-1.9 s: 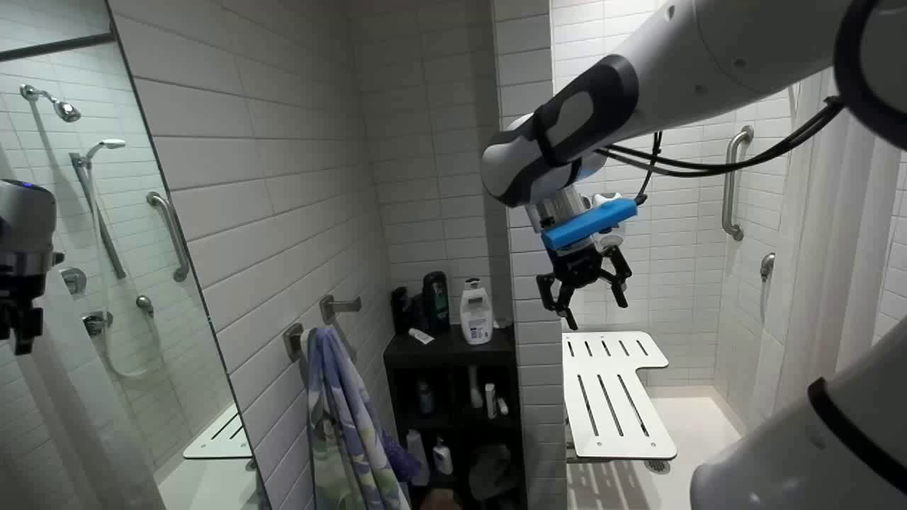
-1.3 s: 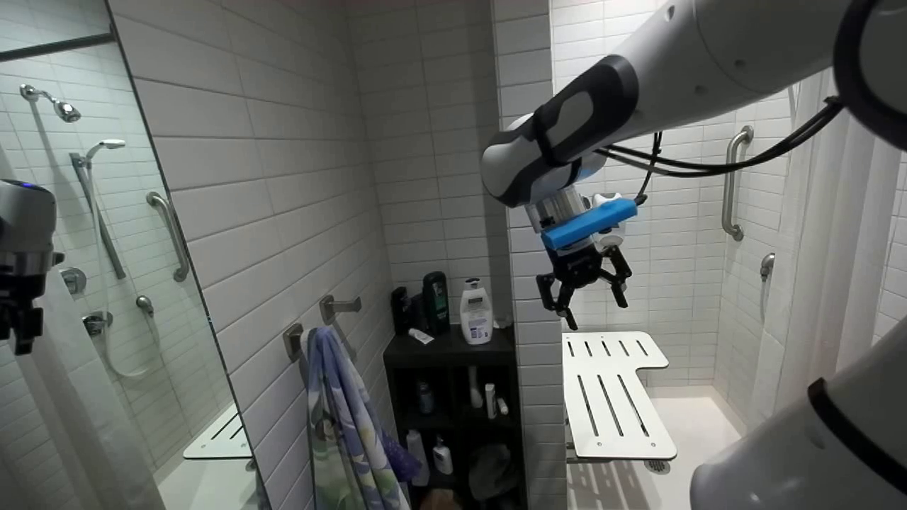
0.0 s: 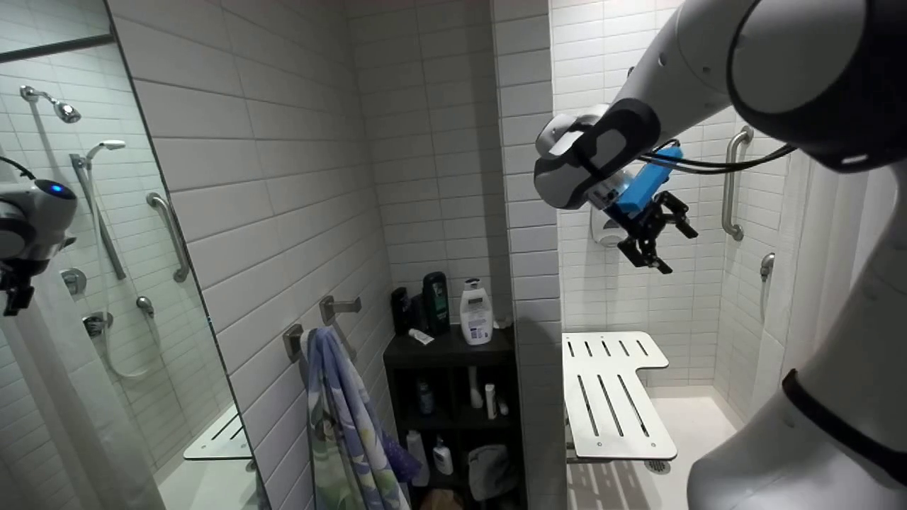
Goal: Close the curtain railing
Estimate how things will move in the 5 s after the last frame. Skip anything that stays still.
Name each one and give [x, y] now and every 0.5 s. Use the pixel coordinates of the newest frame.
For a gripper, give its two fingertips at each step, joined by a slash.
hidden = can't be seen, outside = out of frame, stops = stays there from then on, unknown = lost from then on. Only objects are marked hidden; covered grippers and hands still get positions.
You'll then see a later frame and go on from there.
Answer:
gripper: [690, 241]/[667, 274] [720, 216]/[703, 245] [725, 213]/[707, 241] [728, 211]/[713, 239] [750, 194]/[750, 221] [774, 192]/[781, 214] [788, 188]/[797, 207] [791, 185]/[797, 205] [789, 188]/[796, 207] [786, 189]/[796, 207] [787, 188]/[803, 201]

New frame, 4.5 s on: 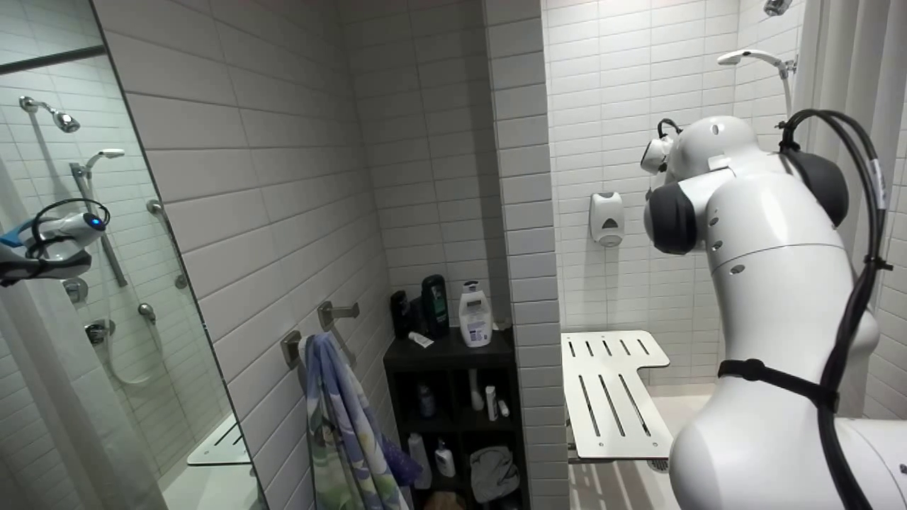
gripper: [786, 189]/[796, 206] [788, 188]/[804, 201] [796, 191]/[814, 202] [804, 189]/[823, 200] [811, 188]/[829, 198] [821, 189]/[828, 193] [818, 187]/[825, 190] [806, 183]/[825, 191] [797, 181]/[821, 189] [799, 181]/[822, 189] [809, 182]/[821, 186]

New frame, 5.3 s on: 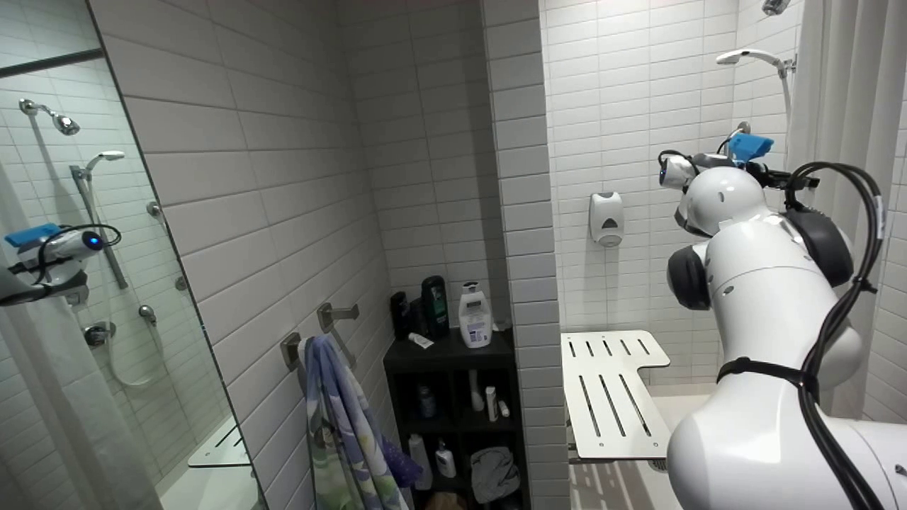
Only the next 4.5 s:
white shower curtain: [826, 238] [825, 237] [818, 235] [810, 234] [800, 234] [788, 235] [776, 236] [763, 236] [750, 234] [745, 234]
gripper: [813, 181]/[817, 182] [810, 180]/[811, 180] [782, 176]/[782, 176] [751, 178]/[752, 178] [723, 179]/[724, 179] [701, 180]/[701, 180] [680, 183]/[681, 183] [650, 188]/[650, 188] [613, 193]/[614, 193] [617, 199]/[618, 199]

